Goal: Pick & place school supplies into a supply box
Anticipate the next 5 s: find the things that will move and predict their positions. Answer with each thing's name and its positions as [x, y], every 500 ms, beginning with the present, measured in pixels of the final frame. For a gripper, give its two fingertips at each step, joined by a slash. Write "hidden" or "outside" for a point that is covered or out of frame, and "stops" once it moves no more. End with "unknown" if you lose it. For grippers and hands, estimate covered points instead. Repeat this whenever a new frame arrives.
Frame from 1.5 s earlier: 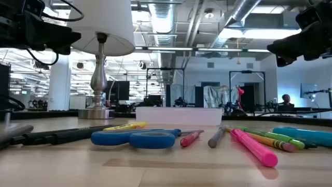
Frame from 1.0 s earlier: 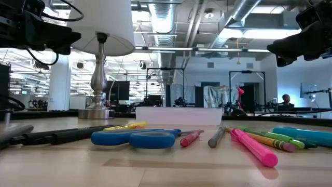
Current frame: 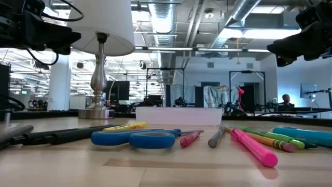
robot's left gripper: [79, 35]/[70, 31] [79, 35]/[70, 31] [79, 35]/[71, 24] [80, 25]/[73, 10] [80, 20]/[74, 6] [85, 33]/[81, 20] outside outside outside outside [54, 19]/outside
robot's right gripper: [272, 46]/[267, 49] [272, 46]/[267, 49] [272, 46]/[267, 49] [272, 37]/[266, 42] [274, 0]/[268, 9] [266, 7]/[262, 15] outside outside outside outside [211, 9]/[212, 18]

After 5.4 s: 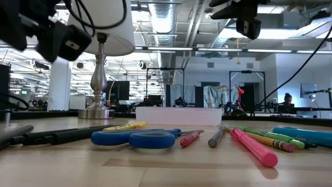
dark grey pen: [7, 136] [7, 136] [7, 136] [6, 136] [5, 137] [3, 138] [1, 140] [1, 138] stops
black click pen: [56, 135] [56, 135] [56, 135] [56, 135] [61, 134] [65, 133] [66, 133] [66, 133] [66, 133] [68, 133] [73, 133]
robot's left gripper: [52, 60]/[24, 50] [41, 112]/[6, 110] [32, 136]/outside [30, 144]/outside [12, 146]/outside outside outside [12, 127]/outside [24, 129]/outside [3, 152]/outside outside
robot's right gripper: [212, 7]/[213, 17] [219, 1]/[219, 12] outside/[227, 9] outside/[228, 8] outside/[228, 8] outside/[229, 10] [228, 2]/[227, 13] [228, 3]/[228, 14] [230, 5]/[229, 16] stops

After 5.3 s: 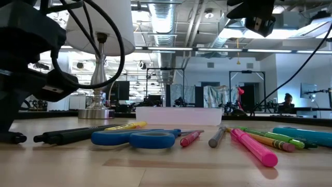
dark grey pen: [2, 137] [1, 135] [1, 131] [1, 127] [3, 123] [27, 102] [124, 74] [161, 81] [177, 95] [174, 100] hidden
robot's left gripper: outside outside outside outside outside [40, 101]/[40, 101] [144, 67]/[144, 67] [172, 73]/[172, 73] [184, 95]/[184, 96] [181, 98]/[181, 100] [177, 75]/[177, 74]
robot's right gripper: [230, 6]/[229, 17] [232, 10]/[231, 20] [232, 10]/[231, 20] [230, 11]/[229, 21] [230, 11]/[229, 21] [230, 11]/[229, 20] [231, 11]/[230, 20] [224, 16]/[223, 24] [223, 17]/[223, 26] [231, 20]/[231, 29] [248, 29]/[250, 38]

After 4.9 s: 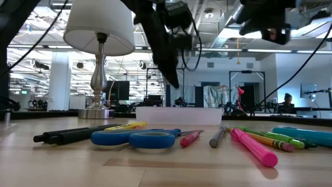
robot's left gripper: [178, 87]/[177, 87] [165, 27]/[164, 23] [155, 21]/[153, 17] [156, 21]/[154, 16] [156, 21]/[154, 16] [156, 19]/[154, 14] [154, 20]/[152, 15] [150, 22]/[148, 17] [142, 15]/[139, 10] [117, 25]/[115, 20] [96, 44]/[94, 38]
robot's right gripper: [240, 25]/[242, 34] [292, 33]/[298, 42] outside outside outside outside outside outside outside outside [278, 86]/[278, 86]

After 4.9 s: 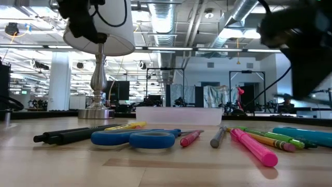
black click pen: [75, 132] [75, 132] [75, 132] [75, 132] [75, 132] [75, 132] [75, 132] [75, 132] [71, 132] [61, 132] [25, 130]
teal pen: [306, 99] [242, 80] [199, 73] [189, 91] hidden hidden hidden hidden hidden hidden hidden
robot's left gripper: [98, 42]/[97, 36] [98, 46]/[95, 38] [103, 47]/[102, 41] [103, 52]/[104, 47] [105, 60]/[107, 55] [98, 78]/[101, 70] [94, 95]/[98, 84] [95, 112]/[97, 101] [87, 132]/[90, 124] [73, 135]/[77, 128] [69, 116]/[72, 110]
robot's right gripper: [295, 98]/[295, 98] [227, 68]/[227, 68] [194, 69]/[194, 69] [186, 92]/[186, 92] [187, 95]/[188, 96] [186, 77]/[188, 80] [205, 53]/[205, 55] [214, 42]/[213, 45] stops

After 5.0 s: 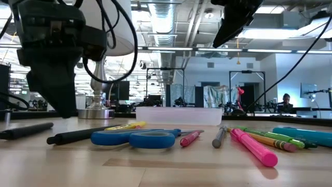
robot's left gripper: [69, 116]/[72, 110] outside outside outside outside outside outside outside outside outside outside
robot's right gripper: [215, 44]/[214, 47] [216, 45]/[215, 48] [213, 49]/[213, 51] [211, 49]/[211, 51] [211, 49]/[211, 51] [212, 46]/[212, 49] [213, 45]/[212, 47] [213, 45]/[212, 48] [209, 42]/[209, 45] [209, 42]/[209, 45] [207, 40]/[207, 43]

